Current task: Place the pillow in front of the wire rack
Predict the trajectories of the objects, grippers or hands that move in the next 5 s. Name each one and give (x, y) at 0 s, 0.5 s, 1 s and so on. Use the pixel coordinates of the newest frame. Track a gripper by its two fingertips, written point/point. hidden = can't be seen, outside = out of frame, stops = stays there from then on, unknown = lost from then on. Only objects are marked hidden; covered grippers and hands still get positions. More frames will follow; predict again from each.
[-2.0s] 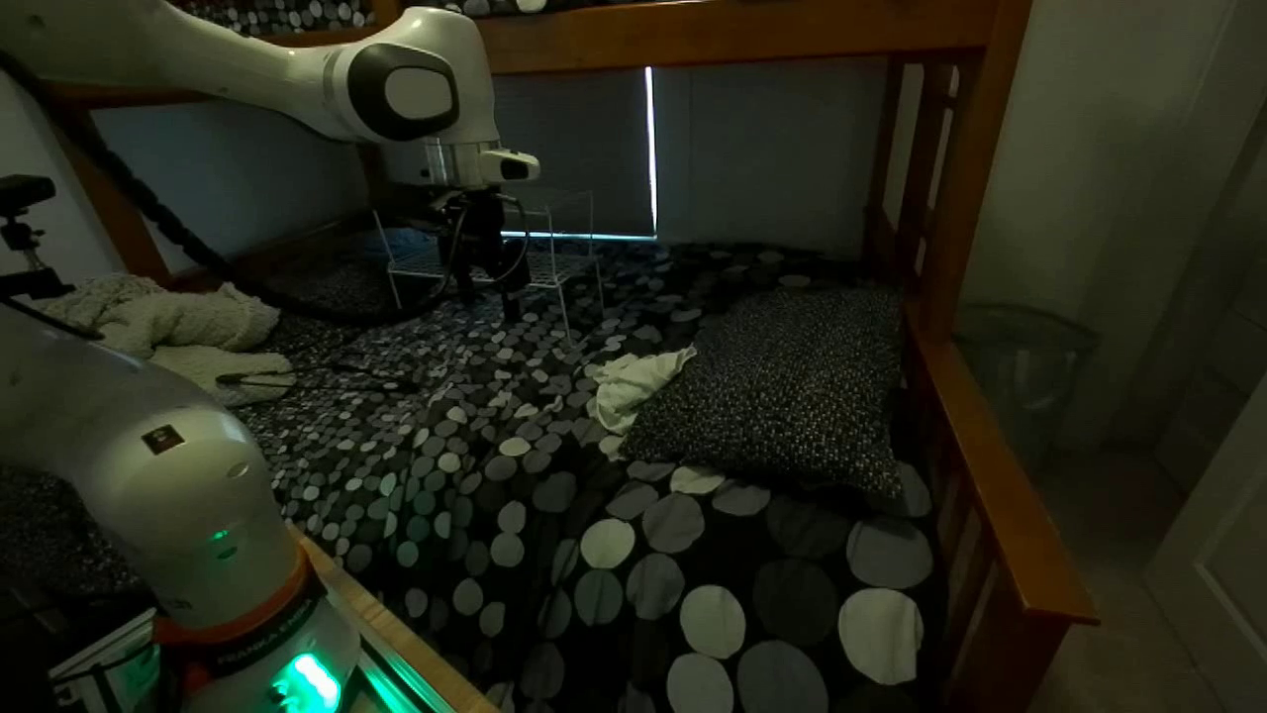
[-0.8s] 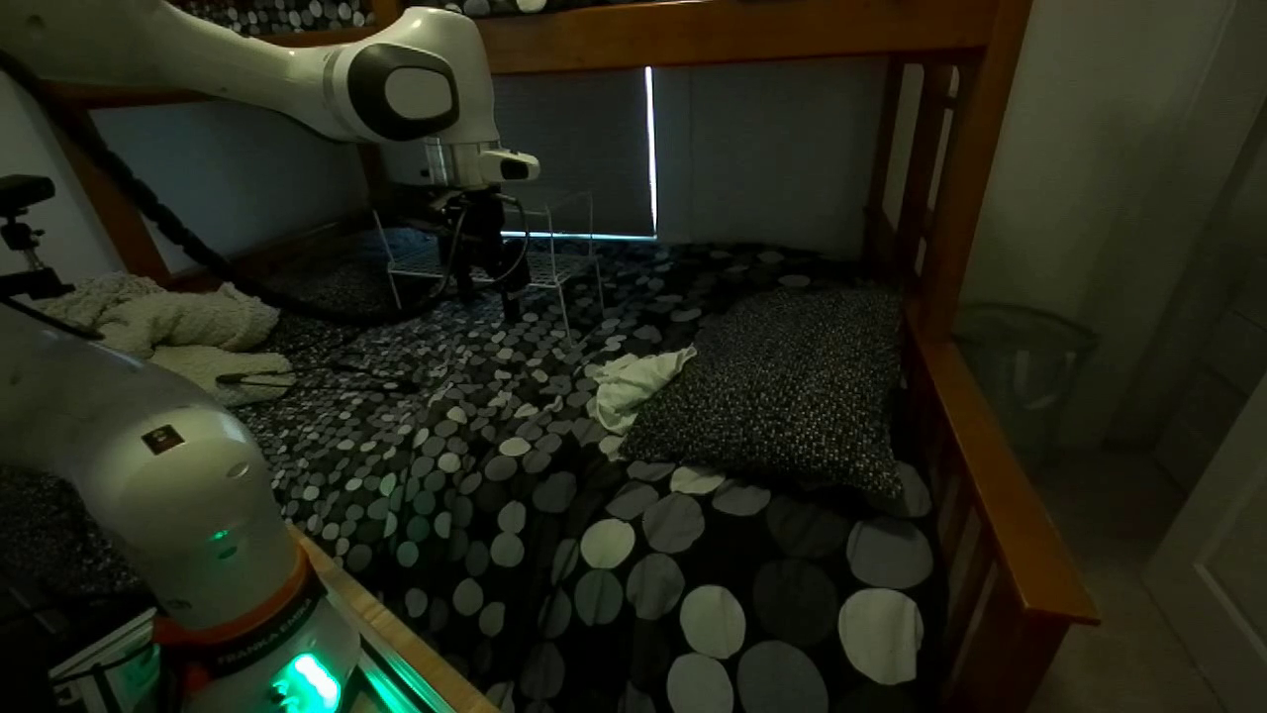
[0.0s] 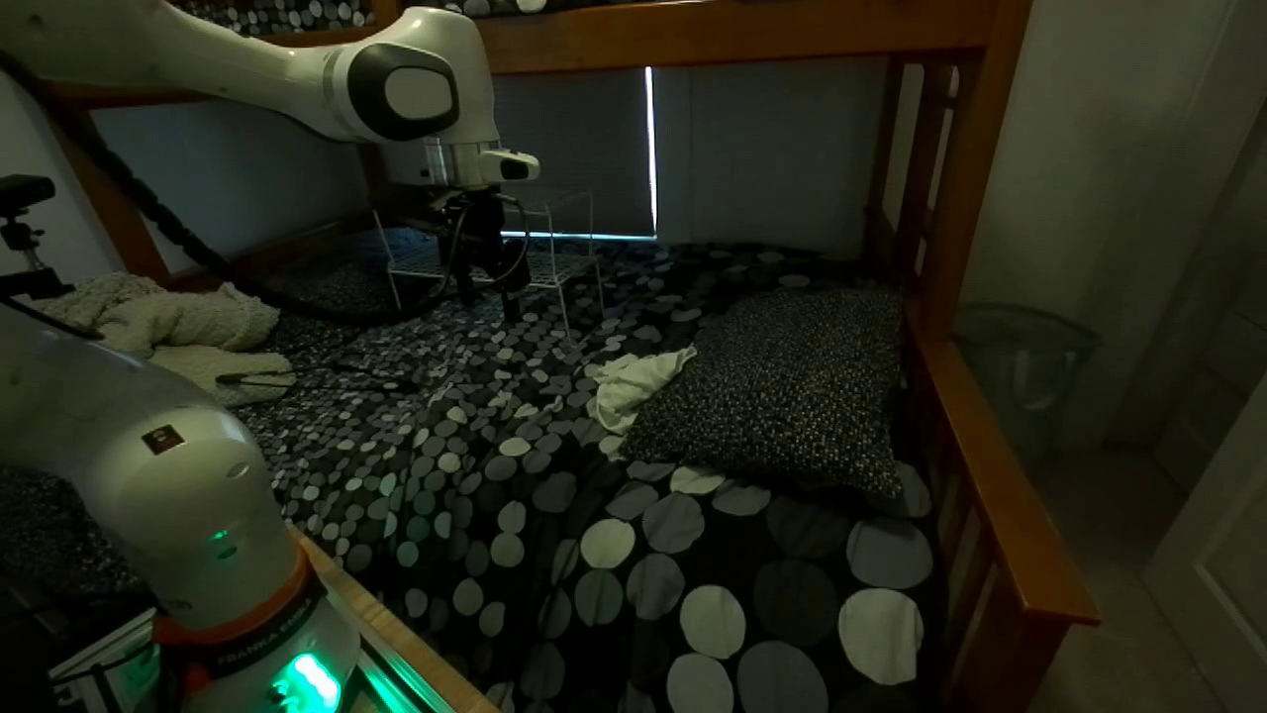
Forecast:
gripper: (513, 316)/(472, 304) (513, 316)/(472, 304) (513, 316)/(472, 304) (579, 311)/(537, 307) (634, 313)/(595, 318) (665, 309)/(635, 310) (672, 309)/(643, 311) (690, 301)/(660, 310) (696, 321)/(668, 329) (714, 336)/(688, 342) (715, 352)/(689, 355)

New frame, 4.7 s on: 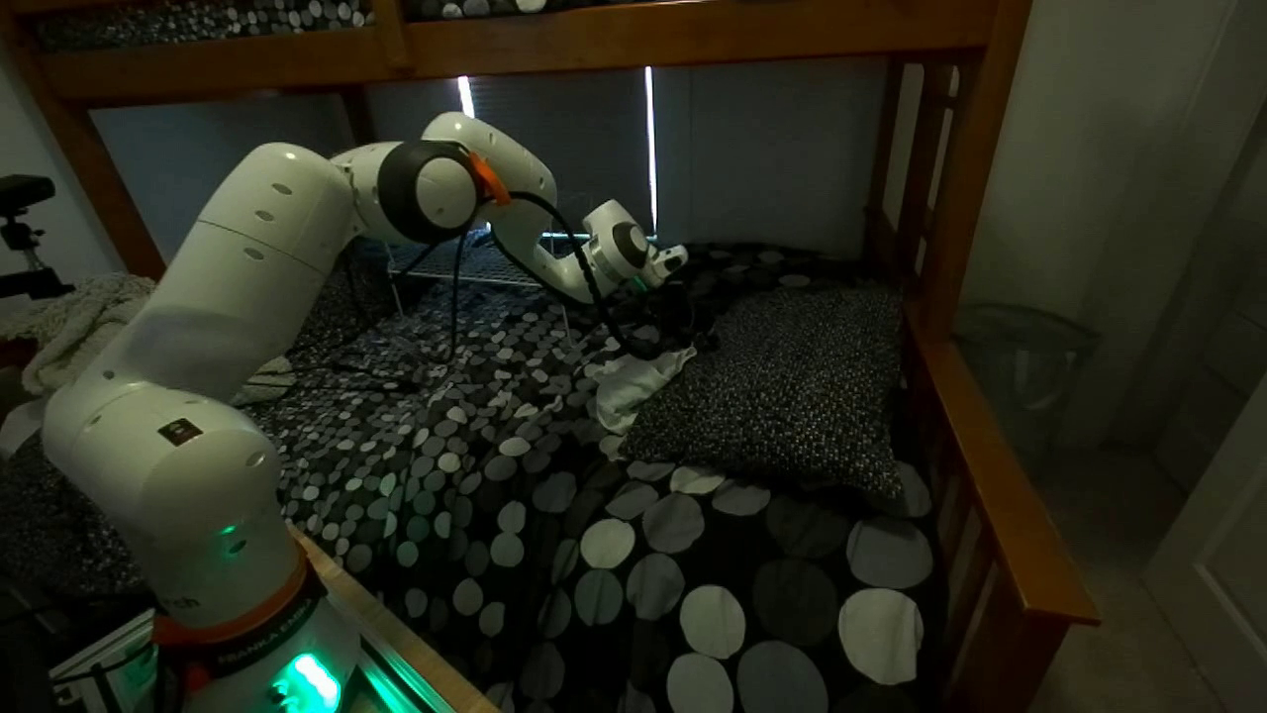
dark speckled pillow: (784, 388) (784, 388) (783, 382) (781, 375) (780, 368) (748, 374) (716, 379) (695, 382) stops
white cloth: (645, 390) (645, 390) (648, 376) (651, 361) (653, 347) (625, 362) (597, 378) (578, 388) stops
gripper: (716, 343)/(690, 347) (714, 356)/(689, 359) (711, 359)/(700, 361) (711, 361)/(709, 362) (717, 289)/(716, 289) (701, 248)/(700, 248) (649, 287)/(648, 288) (644, 290)/(630, 295) (628, 301)/(596, 314) (624, 325)/(594, 339) (624, 323)/(595, 337)

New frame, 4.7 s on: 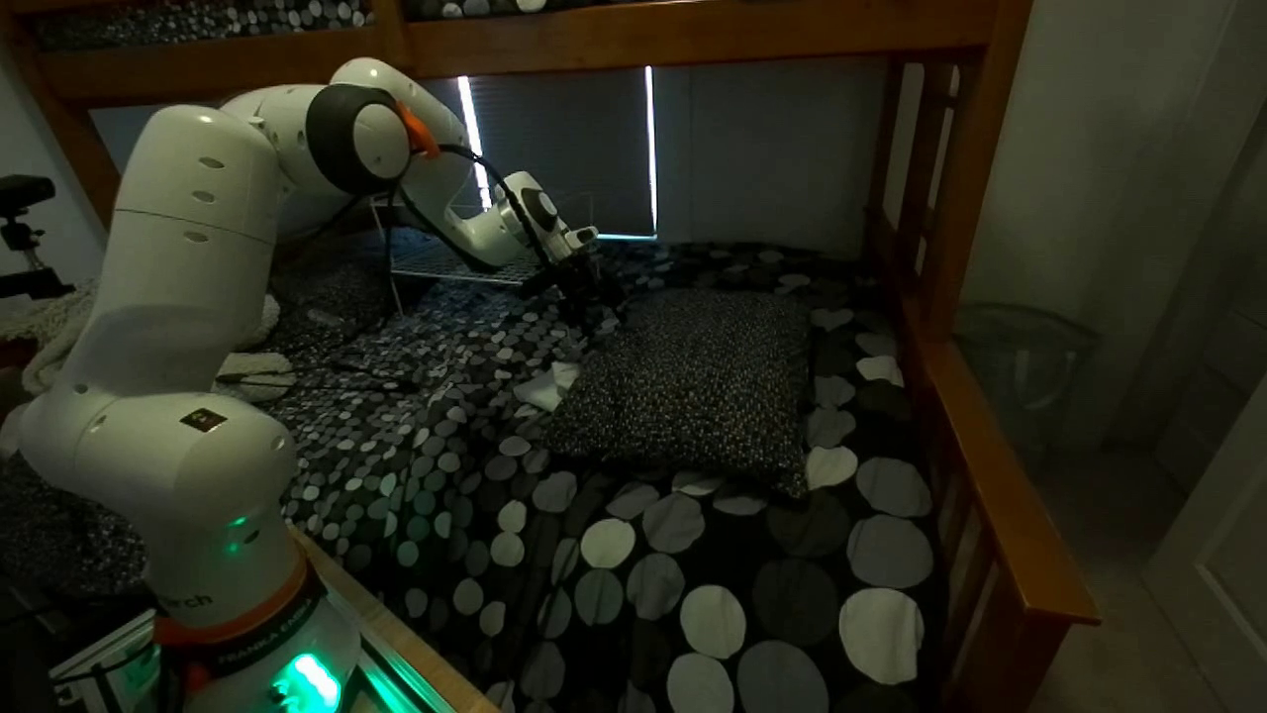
dark speckled pillow: (697, 384) (697, 384) (697, 384) (697, 384) (698, 384) (688, 377) (670, 366) (639, 352) (560, 331) (551, 321) (542, 311)
gripper: (625, 321)/(595, 335) (614, 331)/(587, 347) (618, 339)/(602, 359) (632, 332)/(622, 355) (638, 346)/(632, 360) (636, 351)/(635, 355) (628, 319)/(627, 322) (606, 259)/(604, 263) (562, 220)/(561, 224) (519, 197)/(517, 201) (509, 195)/(507, 199)

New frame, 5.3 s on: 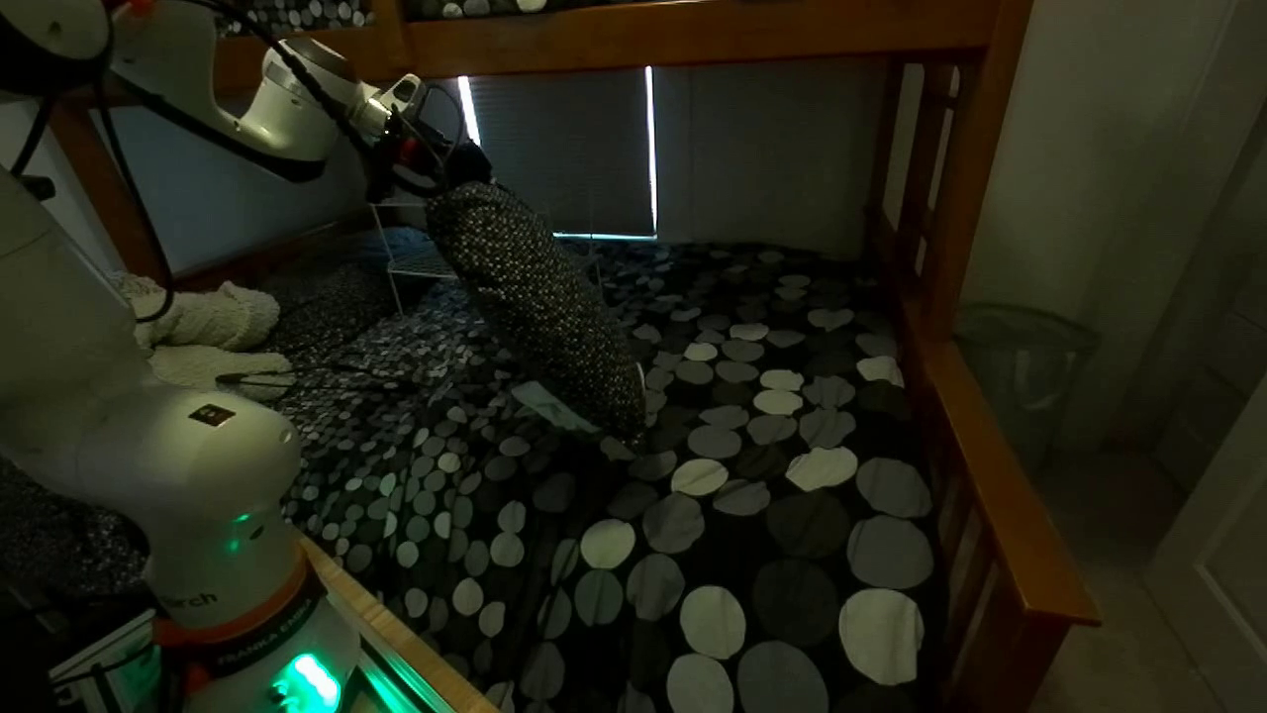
dark speckled pillow: (536, 305) (487, 280) (431, 254) (406, 239) (390, 243) (389, 256) (383, 269) (363, 305) (346, 360) stops
gripper: (509, 196)/(507, 199) (471, 197)/(468, 200) (420, 161)/(416, 162) (395, 147)/(391, 148) (372, 169)/(368, 169) (403, 182)/(399, 183) (383, 197)/(378, 197) (361, 197)/(335, 190) (374, 193)/(333, 176) (447, 230)/(408, 223) (477, 263)/(440, 258)

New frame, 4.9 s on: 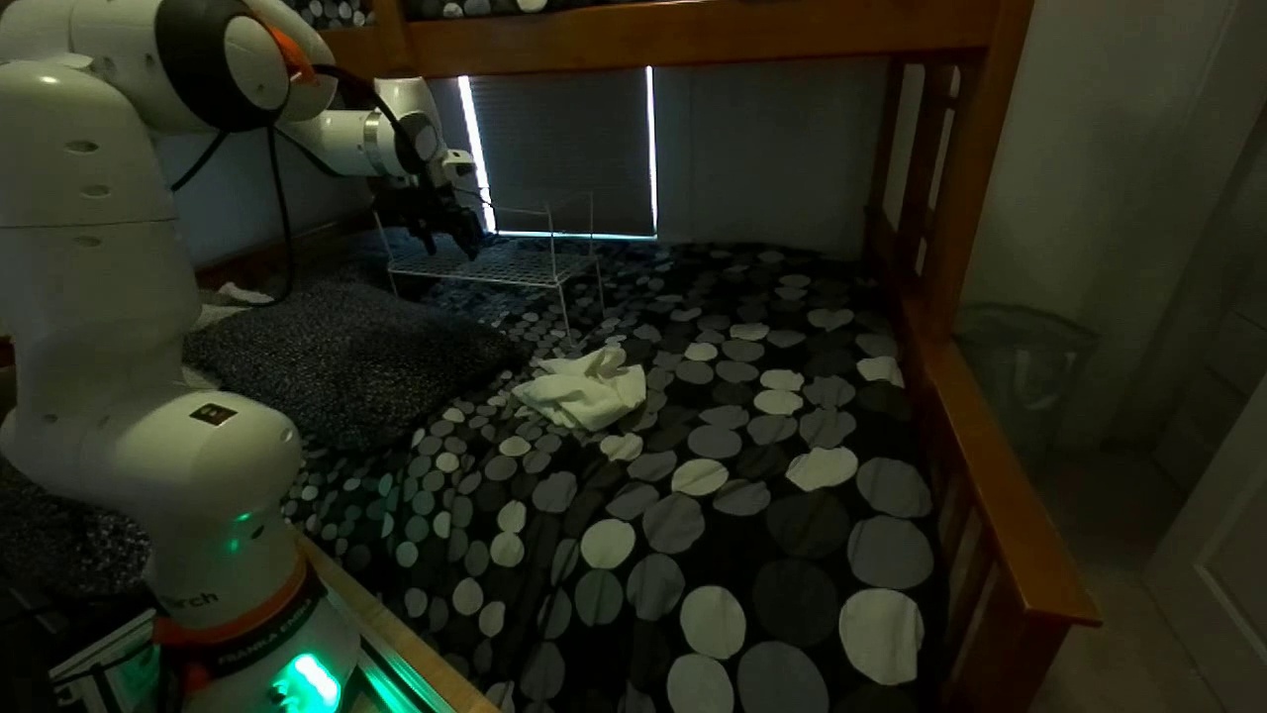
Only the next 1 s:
gripper: (473, 258)/(435, 254) (521, 279)/(486, 273) (544, 278)/(509, 273)

